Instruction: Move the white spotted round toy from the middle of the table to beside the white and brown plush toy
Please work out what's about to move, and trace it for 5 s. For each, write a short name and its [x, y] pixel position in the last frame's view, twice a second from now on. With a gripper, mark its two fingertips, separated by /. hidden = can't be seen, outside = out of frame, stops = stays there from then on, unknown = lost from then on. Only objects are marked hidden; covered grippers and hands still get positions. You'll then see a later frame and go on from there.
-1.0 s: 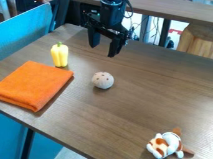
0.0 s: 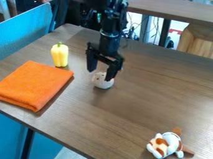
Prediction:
white spotted round toy: [103, 80] [102, 80] [102, 80] [118, 78] [146, 76] [173, 74] [179, 83] [179, 94] [179, 105] [179, 110] [179, 110]
black robot gripper: [91, 71]/[108, 80] [91, 75]/[106, 83] [91, 79]/[105, 85] [107, 79]/[120, 84] [135, 75]/[146, 82] [162, 71]/[172, 80] [166, 72]/[176, 83] [164, 75]/[175, 88] [163, 78]/[174, 93] [135, 65]/[149, 80] [91, 43]/[109, 56]

